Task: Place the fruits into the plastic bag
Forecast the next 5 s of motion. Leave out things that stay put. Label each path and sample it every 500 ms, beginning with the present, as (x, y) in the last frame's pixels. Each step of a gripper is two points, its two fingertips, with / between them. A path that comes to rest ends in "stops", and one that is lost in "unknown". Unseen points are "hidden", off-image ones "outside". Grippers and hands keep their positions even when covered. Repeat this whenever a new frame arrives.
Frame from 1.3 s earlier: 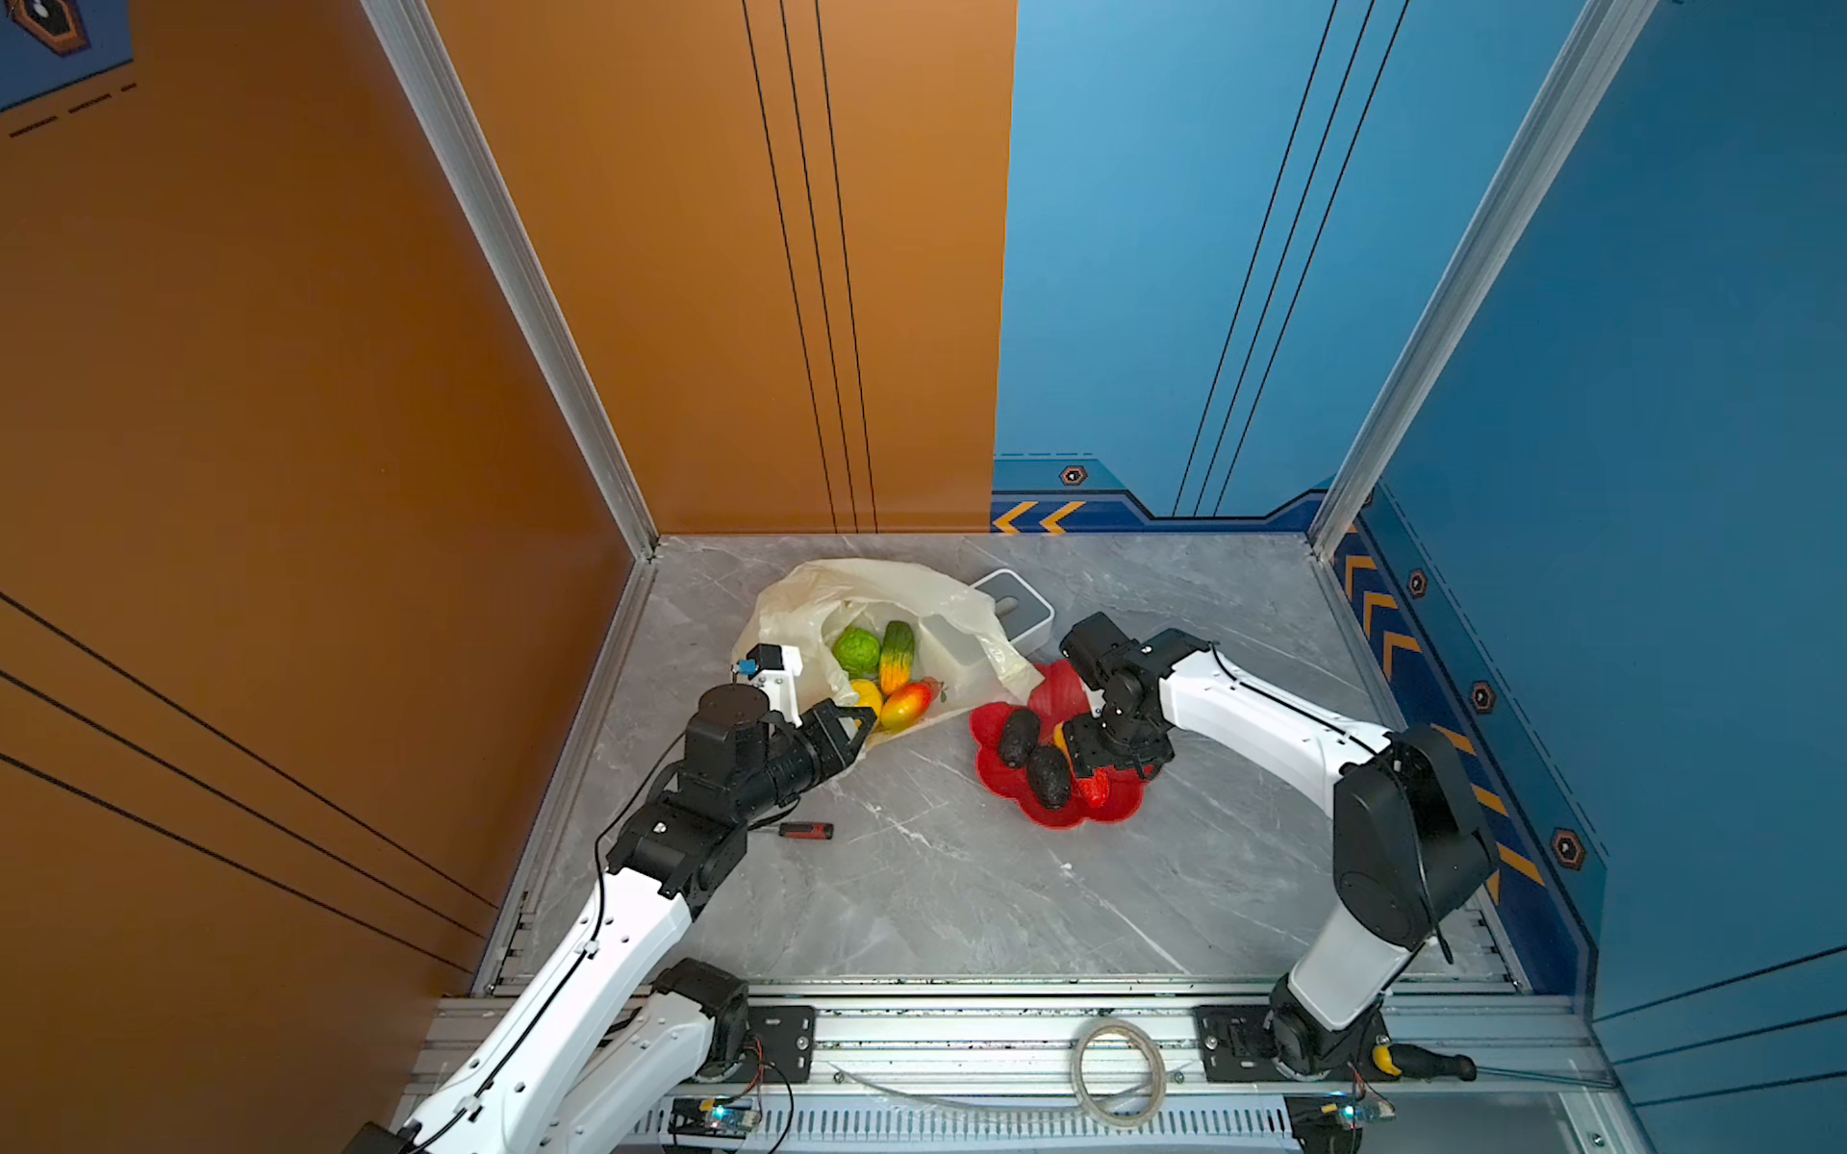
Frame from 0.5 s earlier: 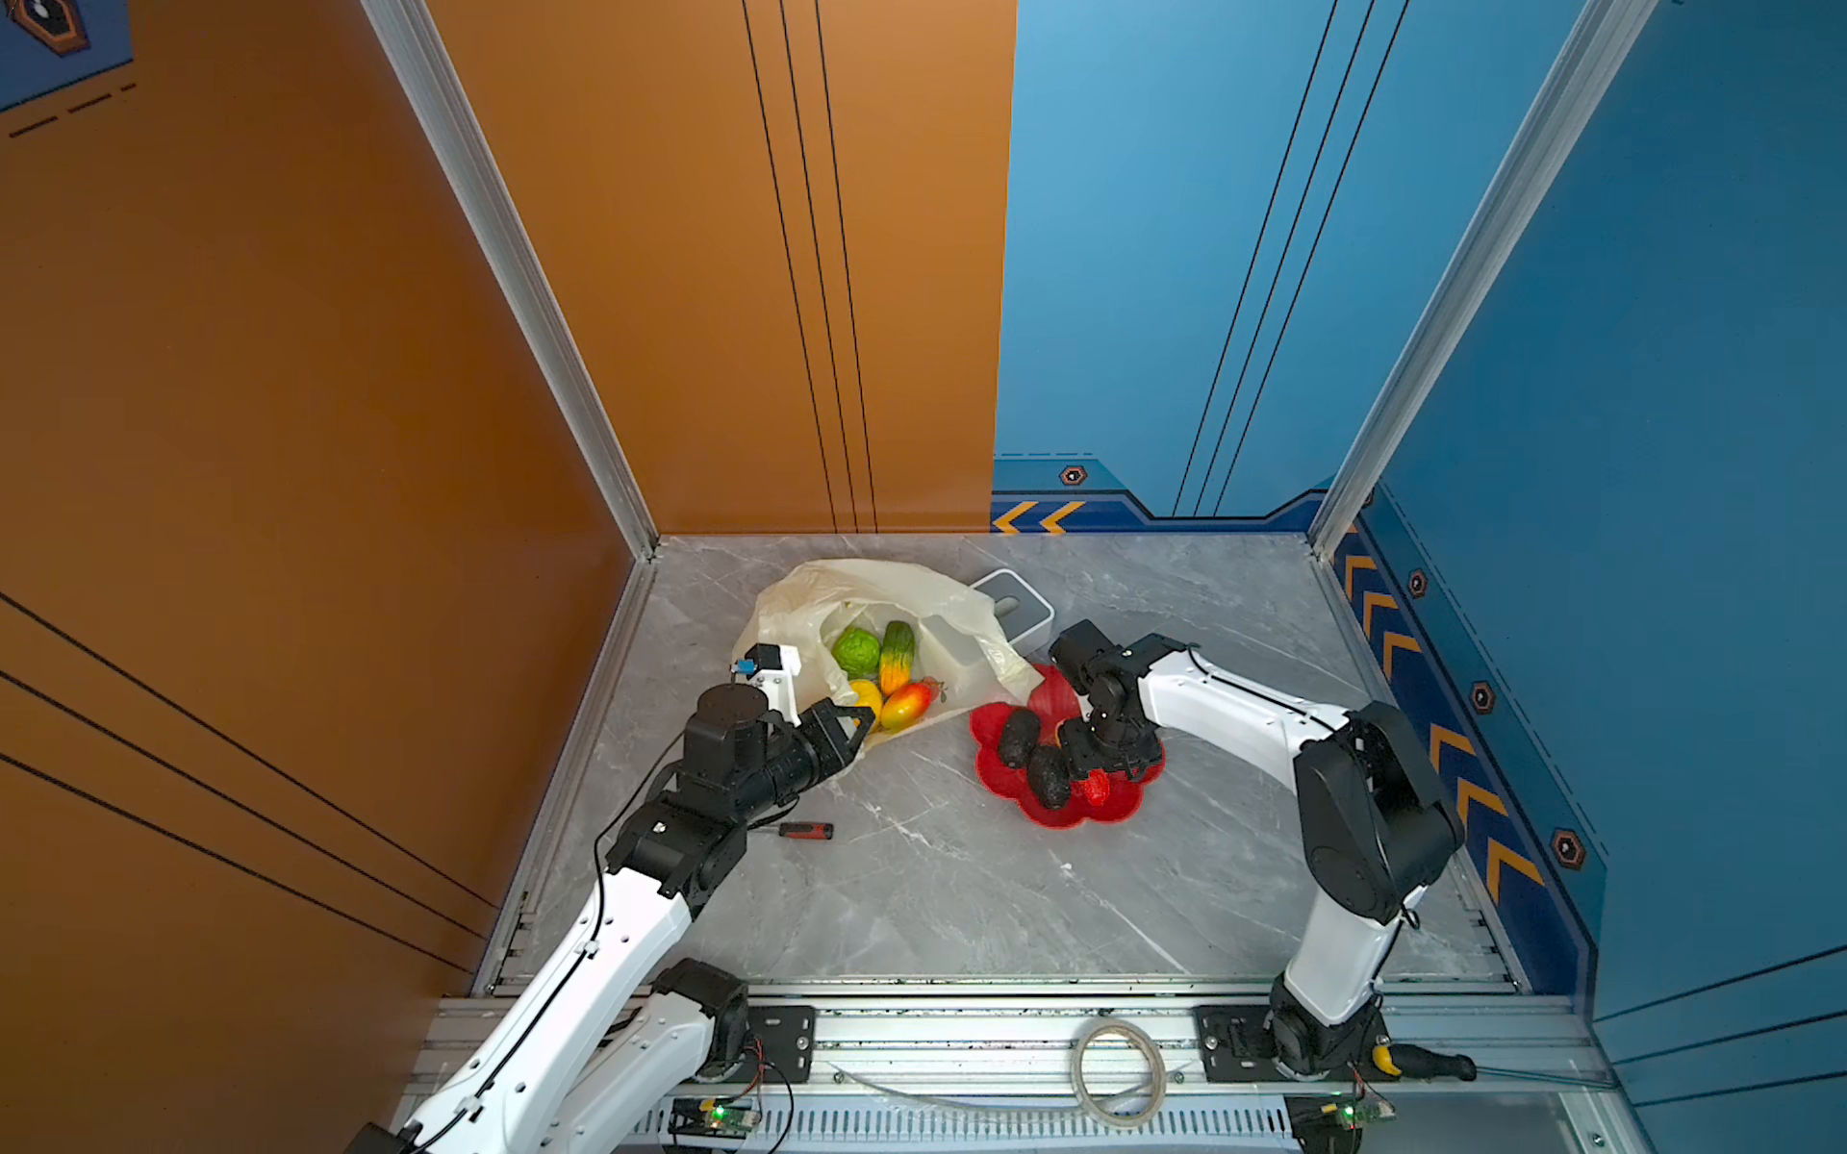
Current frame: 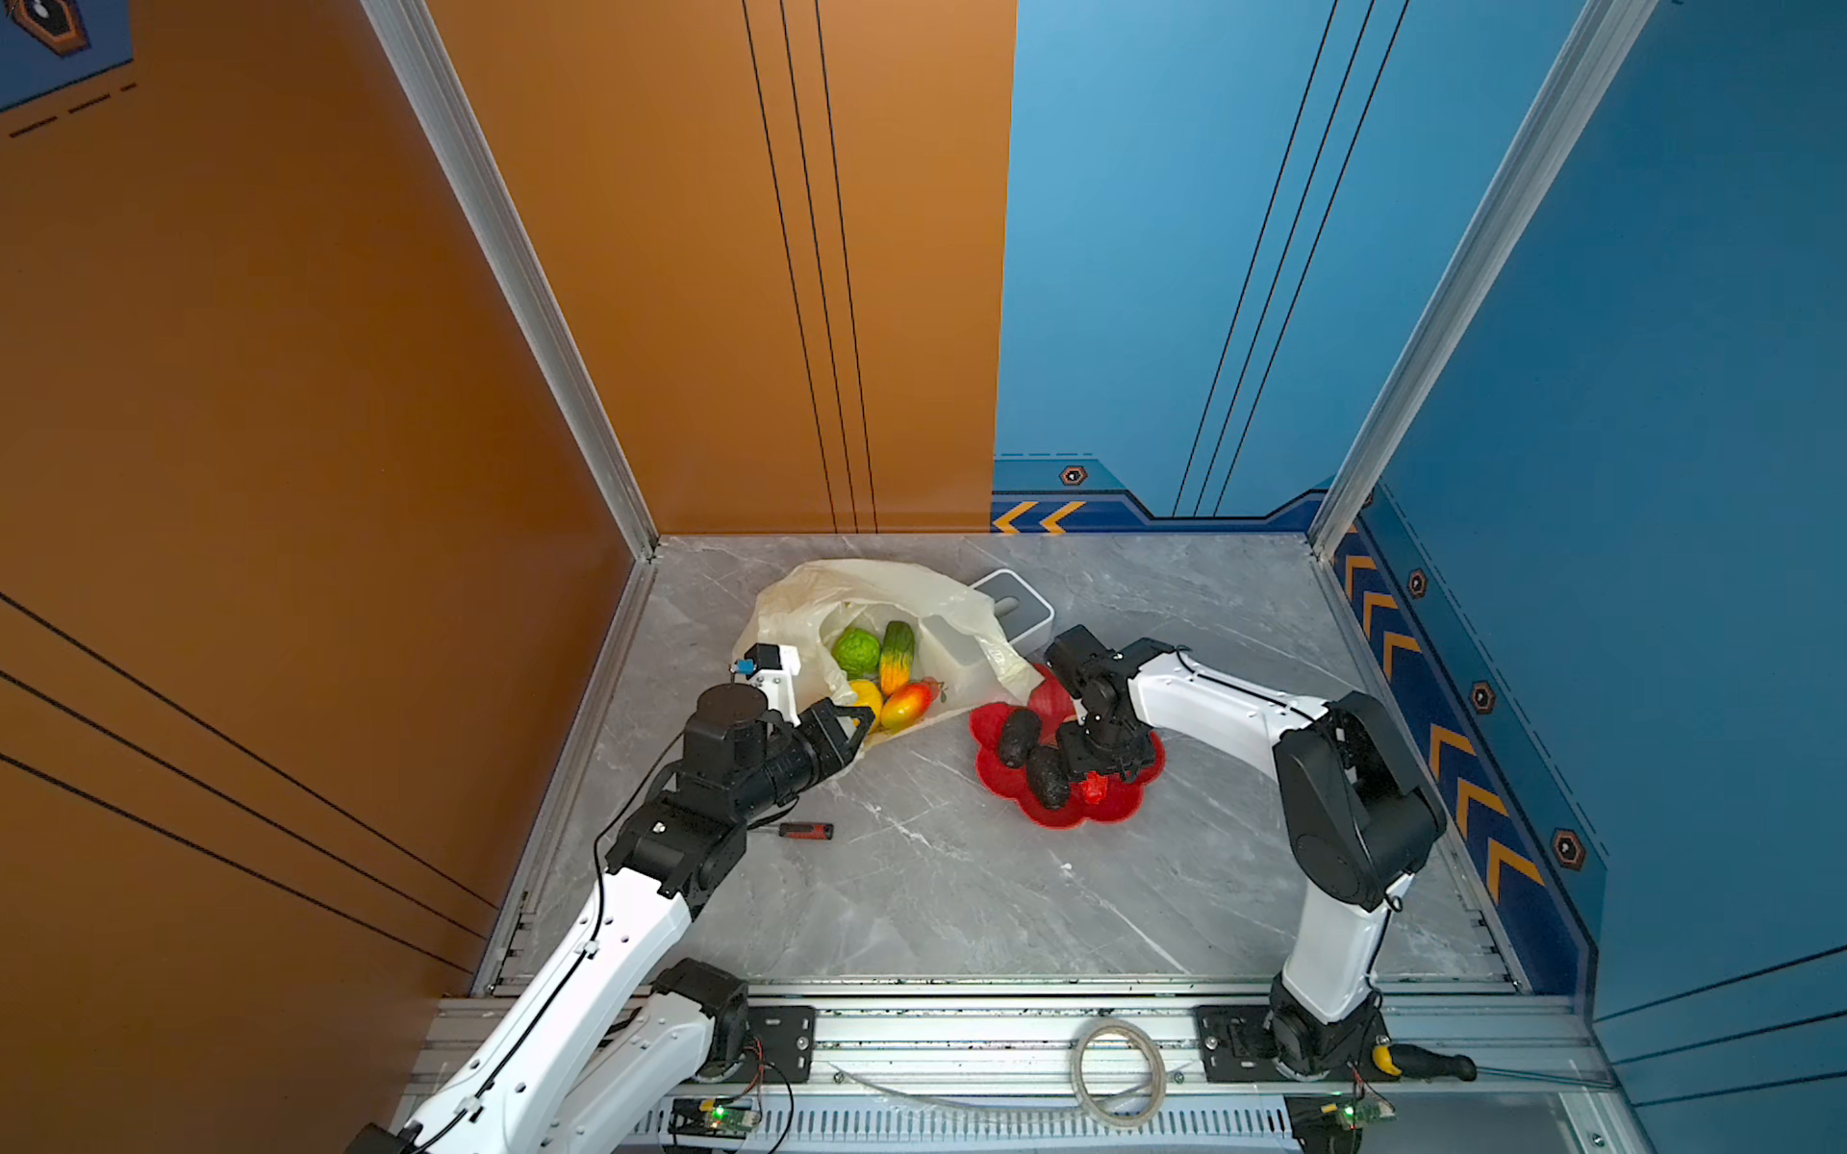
red-orange mango: (1085, 770) (1091, 759) (1098, 748) (1097, 729) (1067, 681) (993, 695) (924, 704) (918, 678) (938, 649) (940, 646) (916, 659)
robot's right gripper: (1074, 774)/(1118, 765) (1074, 776)/(1111, 769) (1081, 775)/(1106, 770) (1091, 733)/(1118, 731) (1054, 700)/(1076, 702) (975, 715)/(993, 717) (907, 721)/(926, 725) (904, 689)/(924, 696) (931, 650)/(954, 657) (928, 640)/(954, 648) (911, 653)/(944, 662)

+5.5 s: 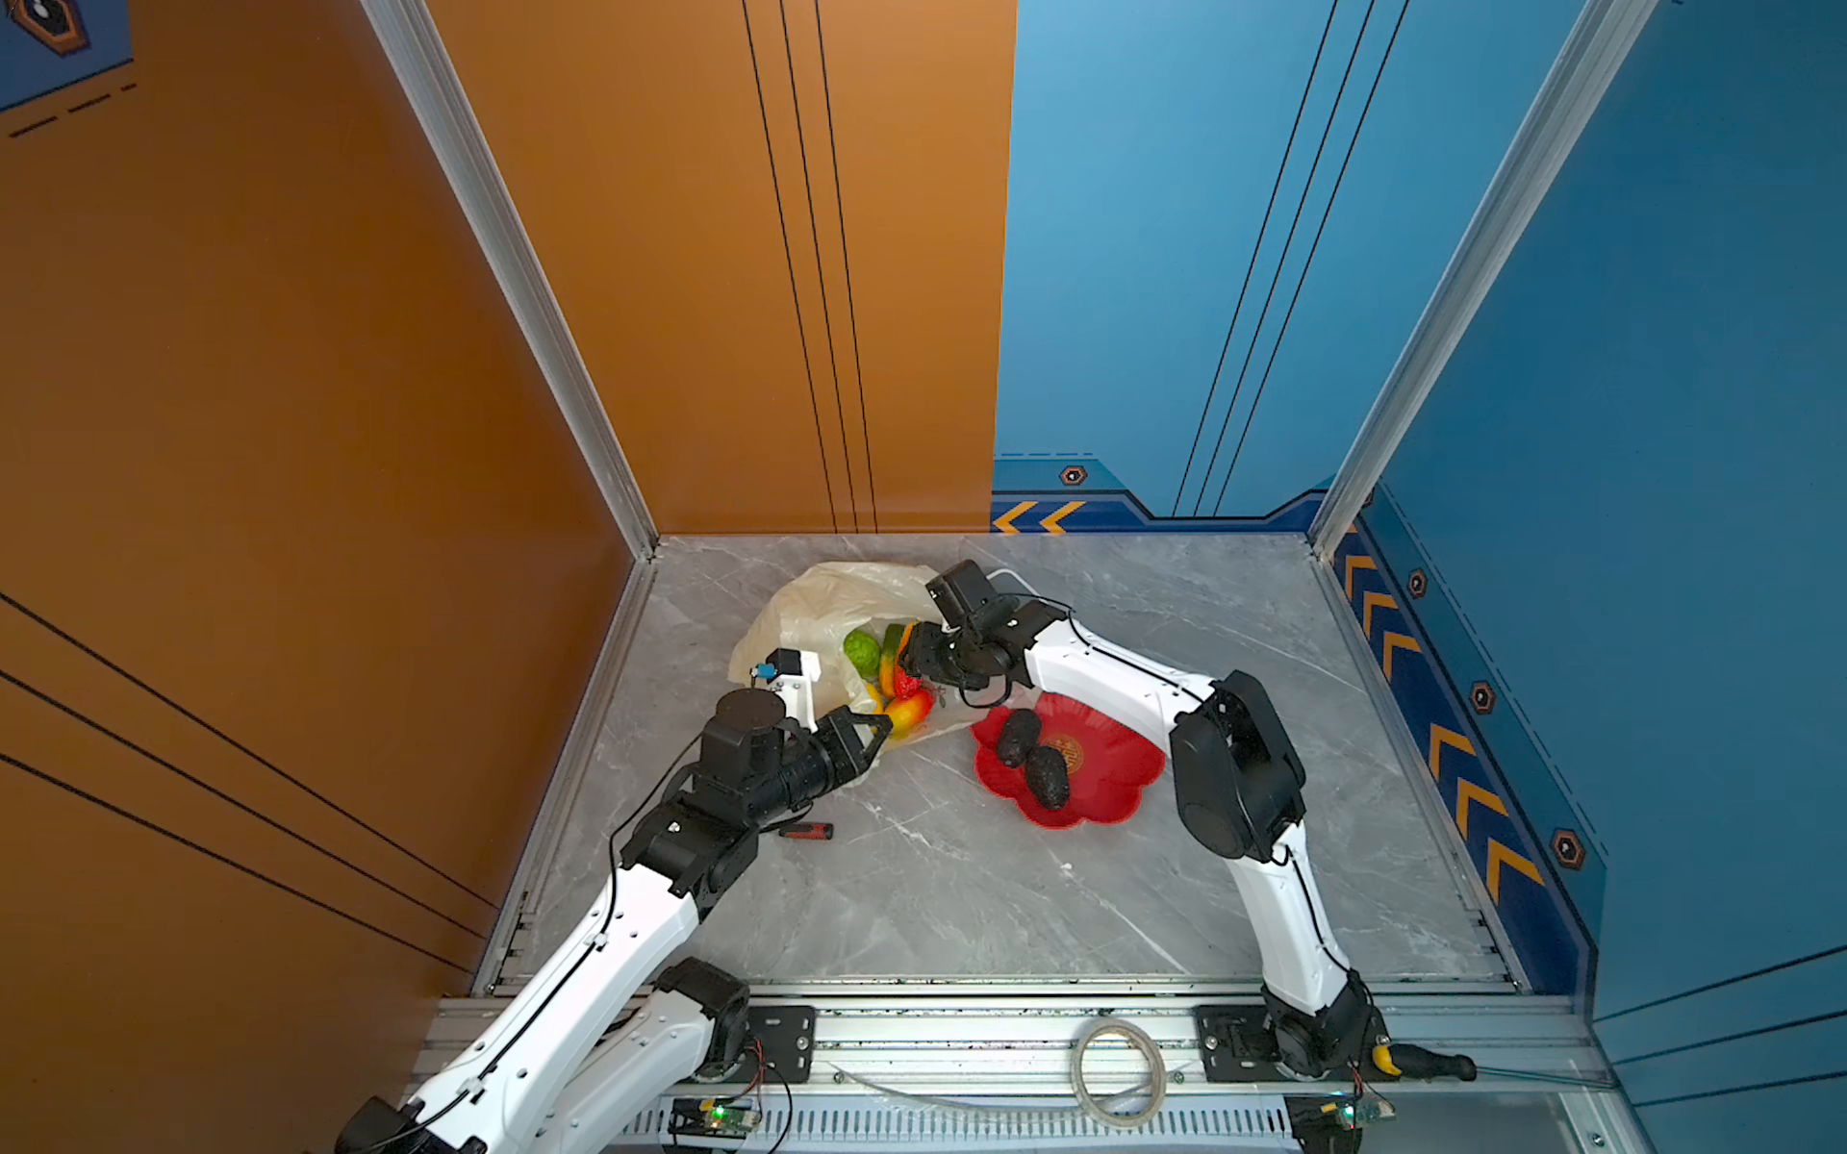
robot's right gripper: (903, 660)/(939, 669) (903, 657)/(939, 667) (900, 641)/(939, 650) (998, 683)/(1052, 687) (1122, 777)/(1191, 781) (1132, 821)/(1211, 818) (1054, 789)/(1129, 780) (1024, 778)/(1082, 775) (1026, 781)/(1075, 778) (1038, 778)/(1069, 777) (1057, 765)/(1088, 766)

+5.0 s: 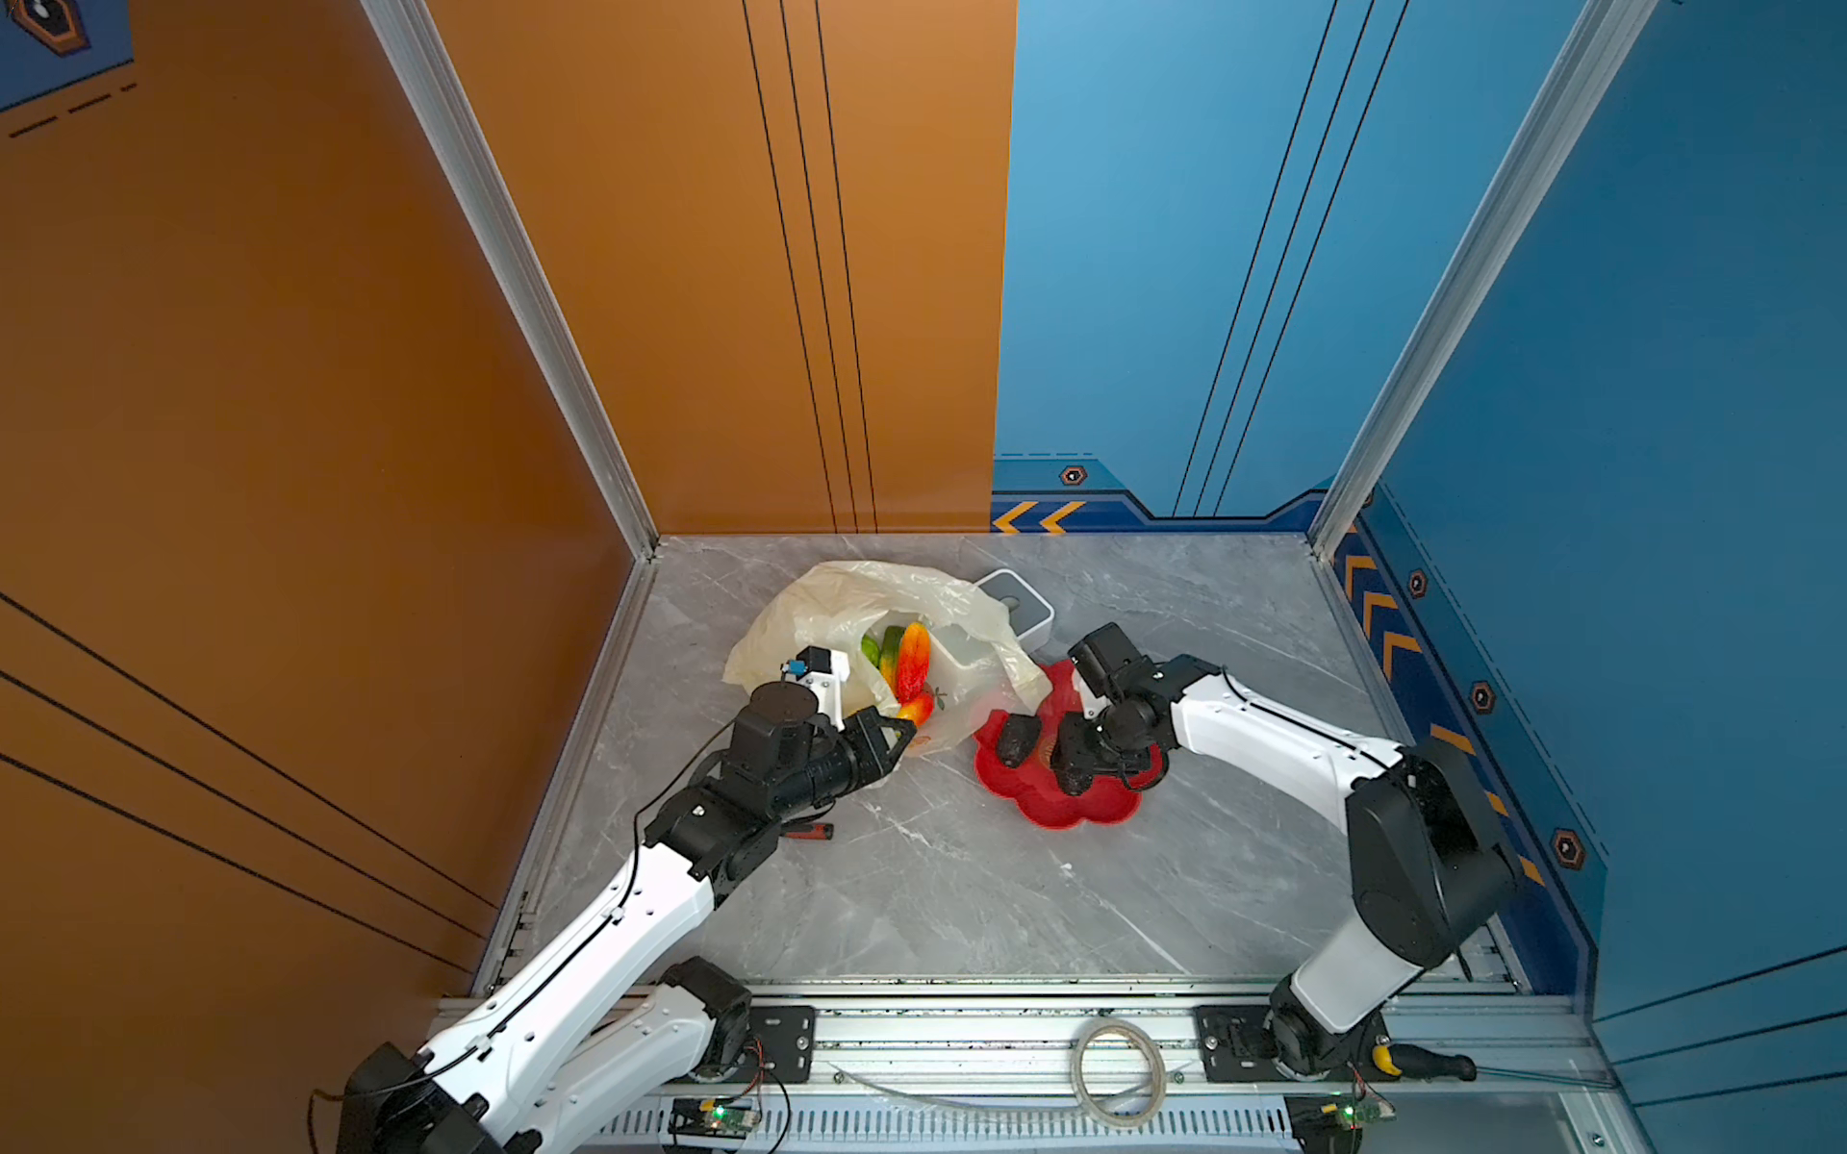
dark avocado: (1071, 762) (1102, 715) (1025, 699) (953, 686) (921, 671) (903, 651) (887, 639) (880, 635) hidden hidden hidden
robot's right gripper: (1059, 763)/(1089, 765) (1089, 713)/(1116, 723) (1025, 671)/(1045, 682) (938, 684)/(960, 694) (889, 680)/(911, 691) (854, 679)/(878, 695) (832, 651)/(866, 677) (855, 645)/(898, 664) (926, 673)/(980, 676) (1036, 736)/(1106, 723) (1034, 749)/(1099, 755)

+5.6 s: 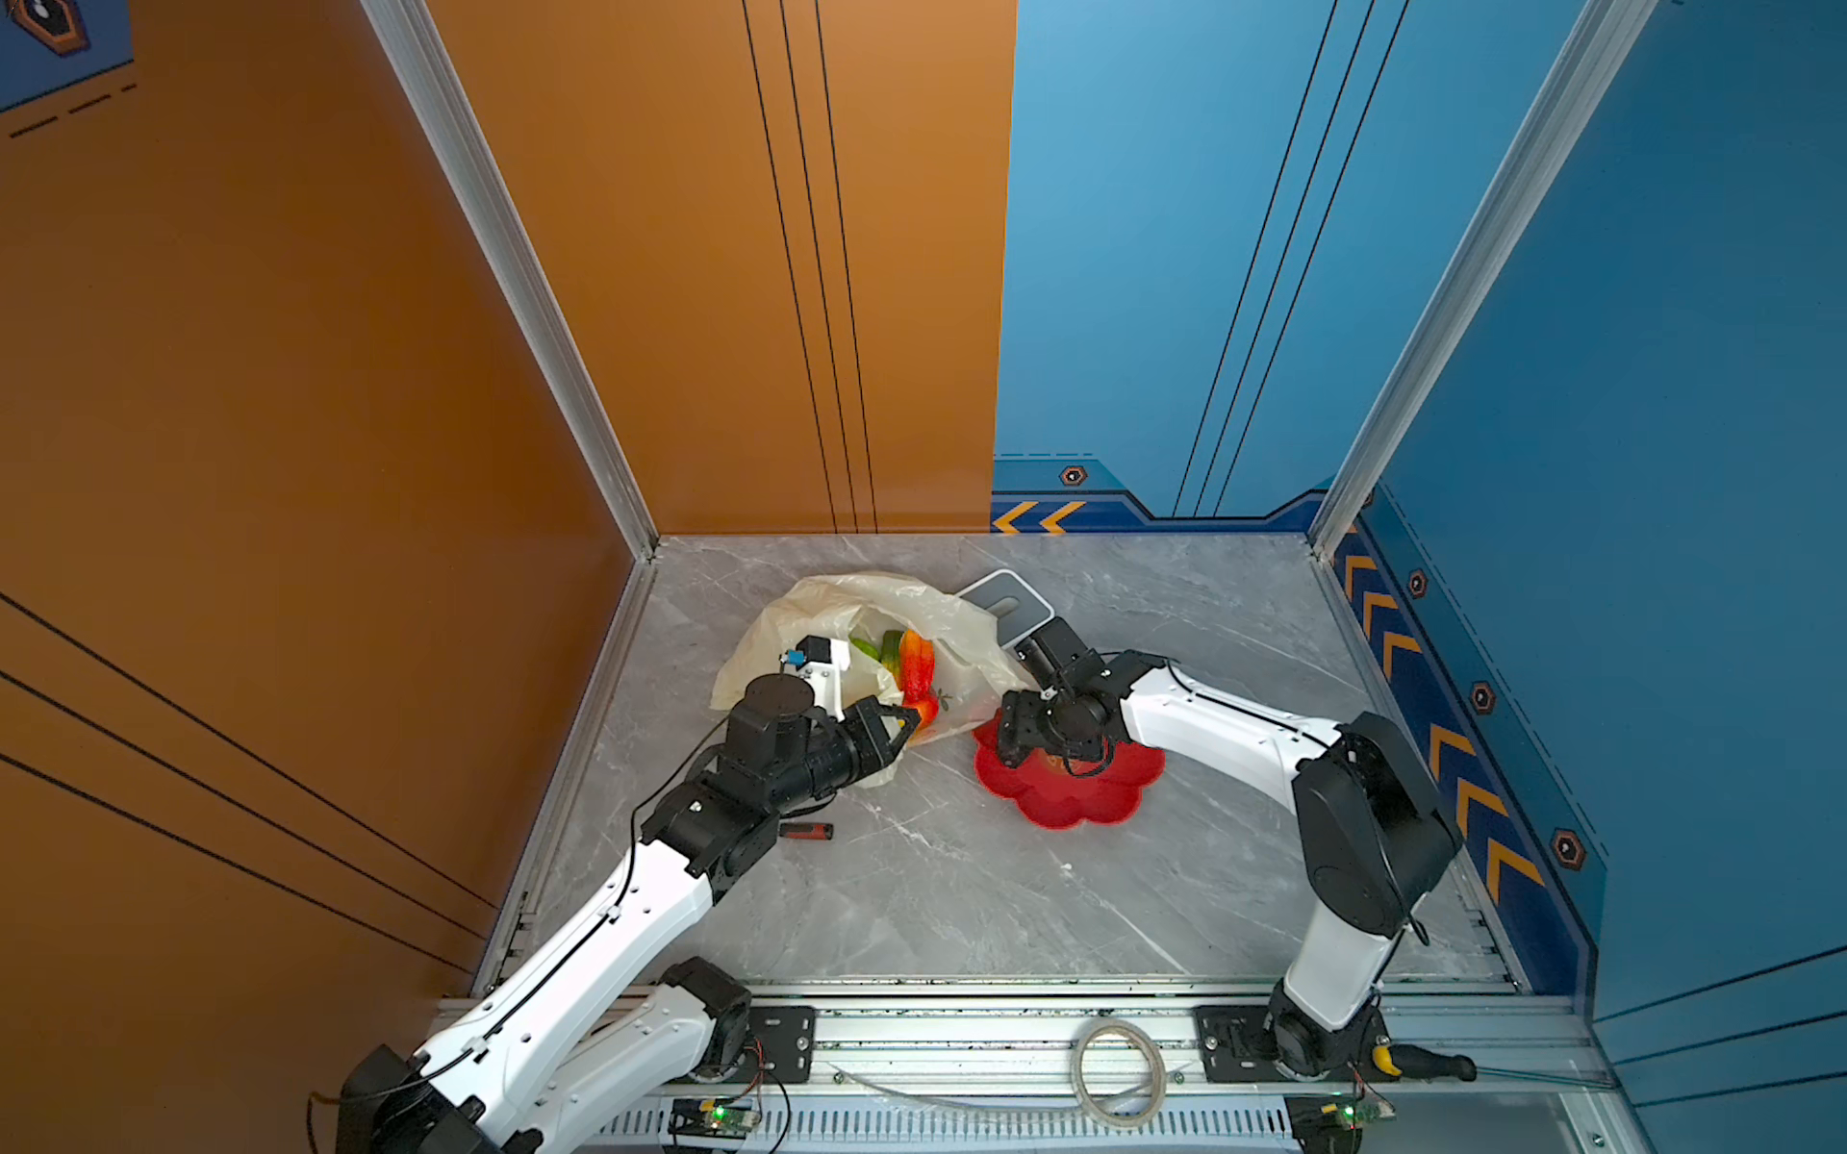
dark avocado: (1019, 736) (1022, 738) (1026, 740) (1040, 747) (1077, 735) (1085, 684) (1018, 651) (951, 670) (928, 681) (916, 664) (903, 652)
robot's right gripper: (1002, 733)/(1060, 743) (998, 730)/(1051, 736) (1009, 736)/(1052, 739) (1023, 739)/(1052, 742) (1067, 728)/(1096, 737) (1083, 667)/(1103, 680) (1016, 620)/(1025, 636) (923, 653)/(934, 670) (911, 671)/(927, 687) (880, 679)/(898, 695) (866, 666)/(889, 685)

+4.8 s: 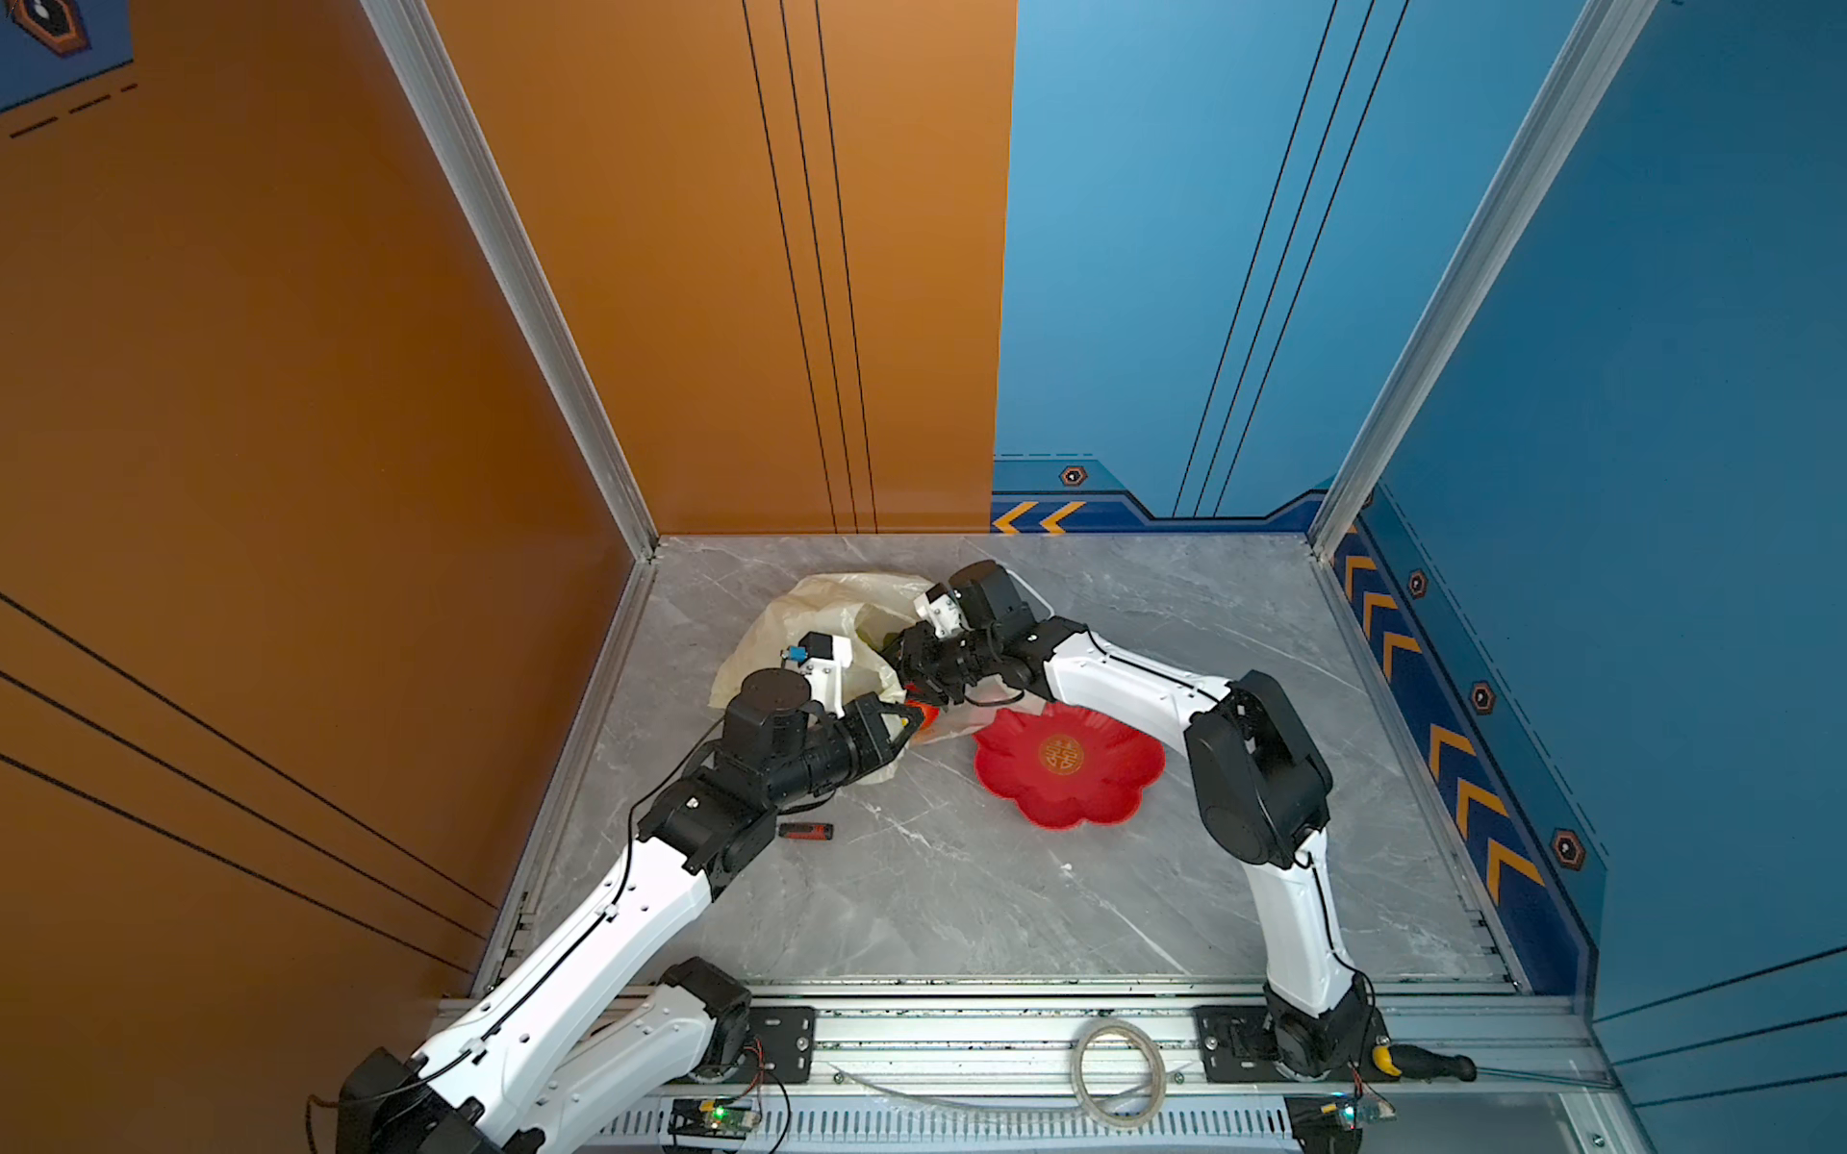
dark avocado: (909, 655) hidden hidden hidden hidden hidden hidden hidden hidden hidden (834, 675)
robot's left gripper: (921, 715)/(922, 714) (921, 713)/(922, 713) (919, 714)/(920, 713) (914, 712)/(916, 711) (908, 711)/(909, 710) (905, 711)/(907, 710) (904, 716)/(905, 715) (894, 717)/(895, 716) (891, 714)/(892, 713) (878, 711)/(879, 710) (792, 569)/(793, 568)
robot's right gripper: (868, 670)/(887, 686) (859, 655)/(888, 680) (837, 652)/(869, 681) (871, 635)/(912, 654) (972, 653)/(1041, 648) (1009, 719)/(1085, 686) (974, 737)/(1040, 699) (963, 739)/(1022, 707) (971, 759)/(1007, 740) (986, 739)/(988, 738) (889, 468)/(889, 469)

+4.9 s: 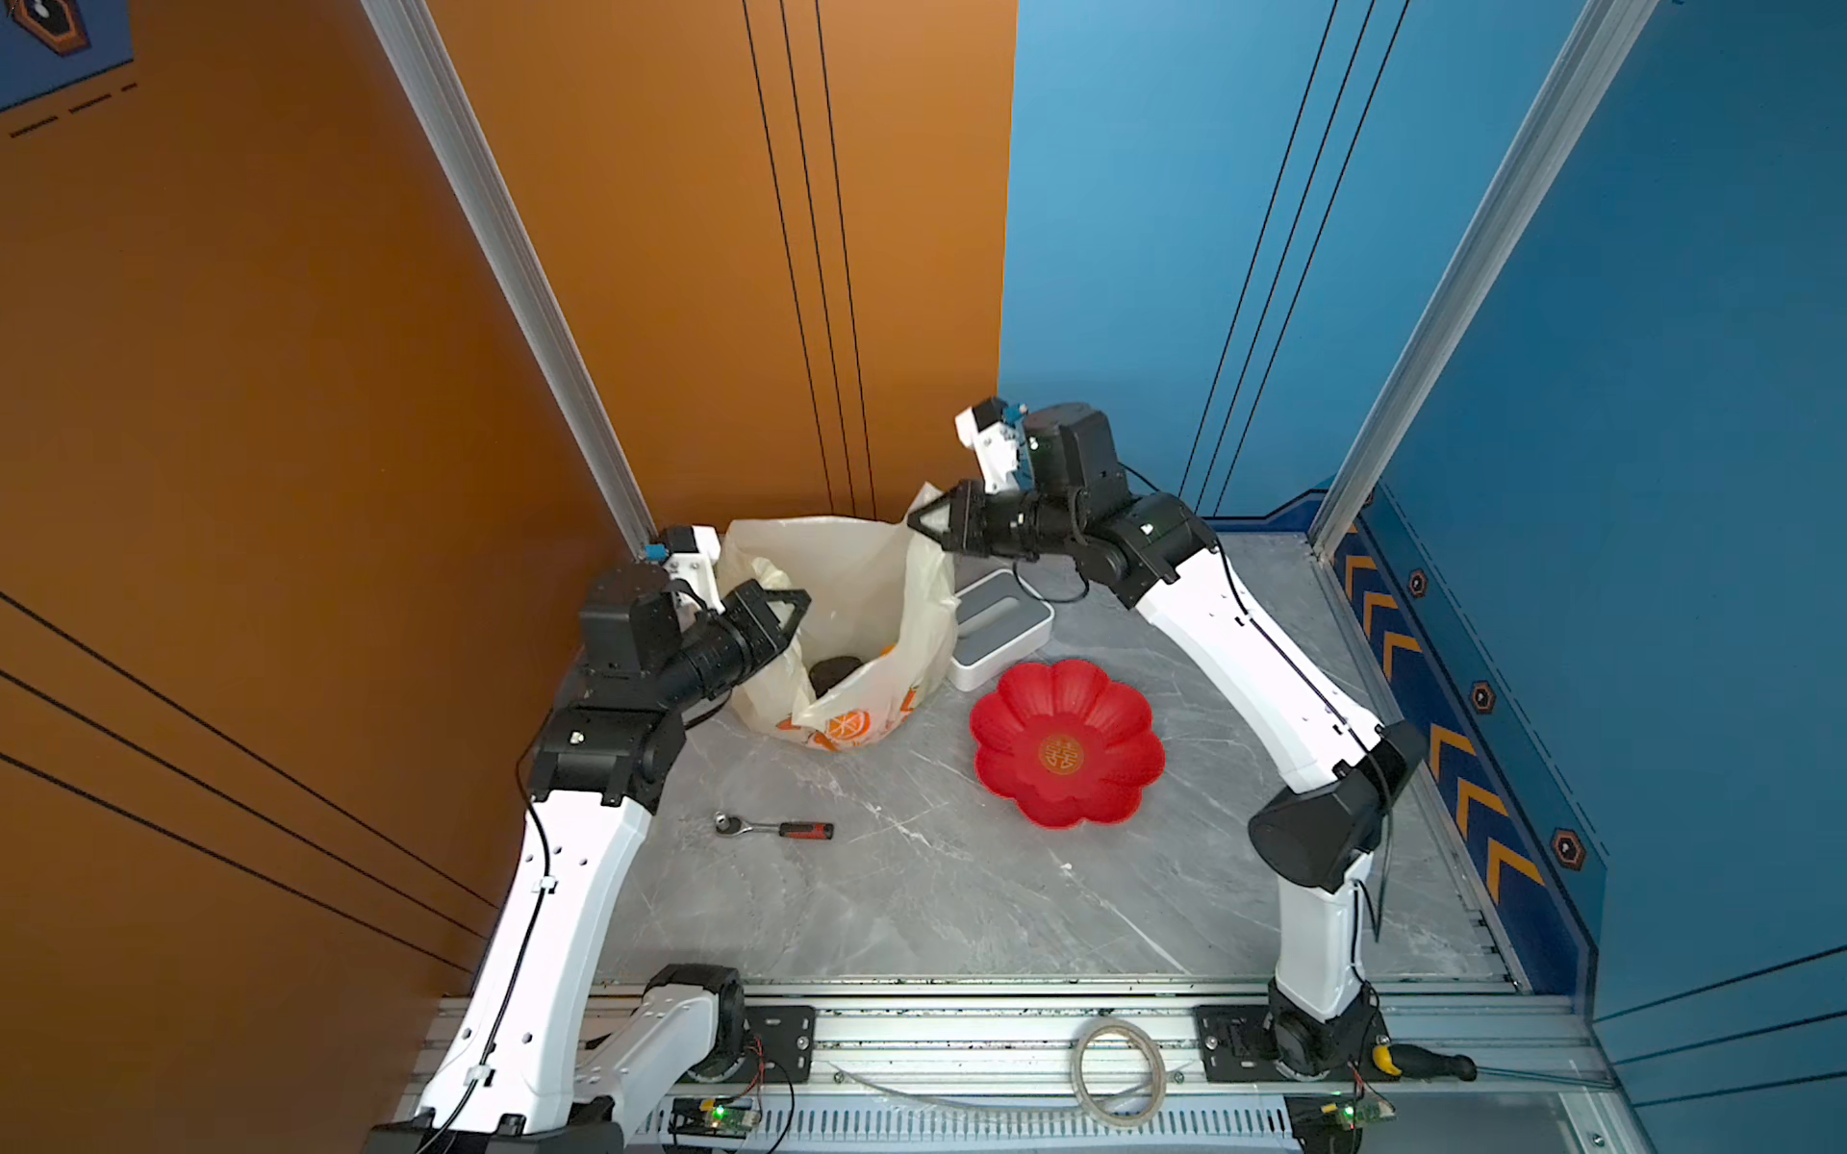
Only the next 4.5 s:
cream plastic bag: (840, 632) (848, 648) (841, 624) (865, 634) (878, 660) (889, 654) (866, 659) (843, 665) (855, 670) (884, 665)
robot's left gripper: (808, 599)/(809, 598) (780, 562)/(781, 561) (768, 533)/(769, 533) (785, 535)/(787, 534) (825, 532)/(826, 531) (831, 519)/(832, 518) (795, 511)/(797, 510) (806, 528)/(807, 526) (916, 548)/(918, 547) (970, 569)/(971, 569)
robot's right gripper: (911, 523)/(913, 524) (843, 485)/(843, 486) (858, 464)/(859, 465) (878, 487)/(879, 488) (877, 506)/(878, 507) (883, 500)/(885, 500) (854, 512)/(856, 512) (873, 519)/(874, 519) (899, 522)/(900, 522) (948, 494)/(950, 495)

